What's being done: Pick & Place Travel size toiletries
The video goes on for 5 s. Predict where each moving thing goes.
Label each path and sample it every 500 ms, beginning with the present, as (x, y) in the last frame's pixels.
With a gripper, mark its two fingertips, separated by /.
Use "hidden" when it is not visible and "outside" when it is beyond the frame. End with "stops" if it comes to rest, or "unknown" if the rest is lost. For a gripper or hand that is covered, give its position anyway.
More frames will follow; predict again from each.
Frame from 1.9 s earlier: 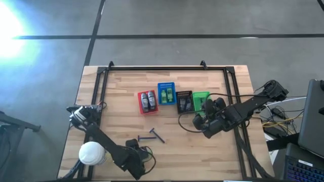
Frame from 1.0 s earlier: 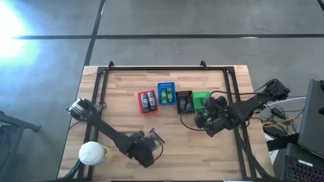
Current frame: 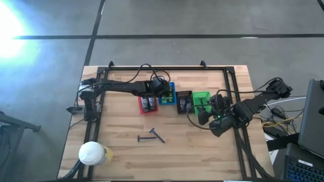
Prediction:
blue disposable razor: (157, 135) (157, 135) (157, 135) (157, 135) hidden hidden hidden (204, 105) stops
robot's left gripper: (164, 91)/(169, 91) (166, 99)/(171, 103) (139, 124)/(143, 130) (133, 123)/(135, 130) (132, 121)/(133, 128) (131, 119)/(132, 127) (130, 110)/(132, 118) (131, 107)/(134, 114) (132, 107)/(134, 115) (131, 113)/(132, 121) (141, 128)/(140, 136)
robot's right gripper: (197, 108)/(207, 102) (193, 115)/(202, 107) (168, 136)/(174, 128) (157, 141)/(163, 132) (159, 140)/(162, 135) (165, 133)/(166, 132) (198, 110)/(199, 110) (203, 106)/(205, 106) (188, 106)/(195, 103) (174, 124)/(178, 117) (181, 121)/(186, 113)

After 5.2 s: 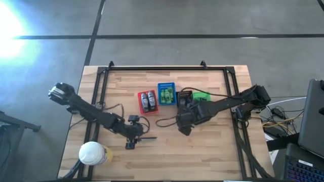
blue disposable razor: (146, 138) (146, 138) (146, 139) (151, 132) (158, 124) (161, 123) (164, 124) (167, 125) (168, 122) (197, 108) (201, 104)
robot's left gripper: (143, 132)/(142, 140) (144, 135)/(144, 142) (146, 137)/(146, 139) (150, 132)/(150, 133) (157, 123)/(157, 124) (163, 123)/(163, 124) (164, 123)/(164, 124) (164, 124)/(164, 124) (165, 121)/(165, 126) (159, 113)/(160, 122) (157, 112)/(158, 121)
robot's right gripper: (183, 122)/(188, 113) (185, 120)/(190, 110) (184, 122)/(188, 114) (174, 130)/(176, 122) (169, 130)/(171, 119) (169, 127)/(171, 118) (170, 126)/(171, 119) (171, 125)/(171, 124) (172, 122)/(172, 121) (203, 105)/(204, 105) (205, 104)/(206, 104)

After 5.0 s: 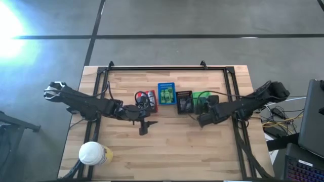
robot's left gripper: (157, 112)/(158, 121) (156, 112)/(157, 121) (151, 114)/(152, 123) (145, 113)/(147, 121) (139, 106)/(138, 115) (133, 105)/(131, 114) (121, 102)/(119, 110) (123, 100)/(122, 108) (125, 101)/(126, 108) (126, 101)/(127, 108) (125, 95)/(127, 101)
robot's right gripper: (205, 104)/(206, 104) (203, 106)/(207, 105) (196, 111)/(204, 108) (181, 100)/(187, 92) (174, 92)/(174, 86) (191, 95)/(189, 89) (205, 99)/(202, 93) (210, 103)/(205, 95) (209, 105)/(203, 97) (208, 105)/(203, 98) (212, 105)/(206, 99)

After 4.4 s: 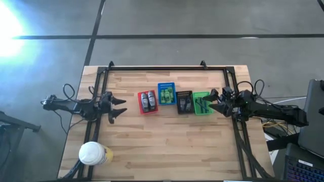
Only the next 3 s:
robot's left gripper: (126, 102)/(127, 109) (126, 96)/(127, 103) (124, 92)/(127, 98) stops
robot's right gripper: (208, 105)/(202, 98) (210, 105)/(205, 99) (216, 104)/(211, 98) (215, 104)/(210, 99) (216, 107)/(210, 101) stops

